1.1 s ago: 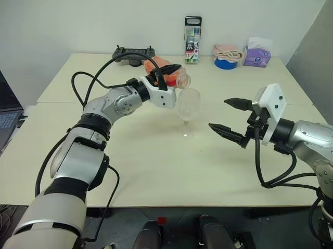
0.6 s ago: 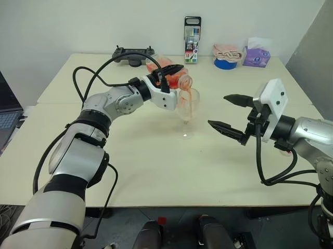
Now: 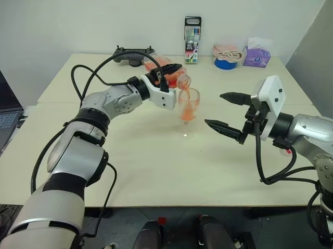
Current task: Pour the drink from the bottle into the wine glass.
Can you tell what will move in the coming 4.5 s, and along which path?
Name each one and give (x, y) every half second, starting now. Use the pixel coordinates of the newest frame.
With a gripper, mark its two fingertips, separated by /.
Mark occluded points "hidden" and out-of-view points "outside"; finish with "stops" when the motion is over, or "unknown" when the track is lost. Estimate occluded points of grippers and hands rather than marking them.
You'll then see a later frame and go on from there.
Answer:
clear plastic bottle of orange drink: (164, 71) (164, 71) (164, 69) (157, 64) (134, 72) (114, 94) (113, 104) (112, 108) stops
left gripper: (182, 65)/(175, 84) (181, 67)/(174, 85) (181, 64)/(174, 82) (168, 54)/(170, 71) (129, 58)/(146, 67) (101, 81)/(121, 81) (101, 91)/(122, 92) (96, 96)/(124, 98) (97, 98)/(125, 100) (93, 96)/(117, 101)
right gripper: (220, 96)/(204, 120) (225, 94)/(208, 113) (225, 94)/(207, 112) (221, 87)/(203, 106) (205, 79)/(190, 101) (184, 83)/(174, 109) (180, 85)/(171, 112) (179, 86)/(170, 112) (181, 84)/(171, 110) (190, 86)/(183, 113)

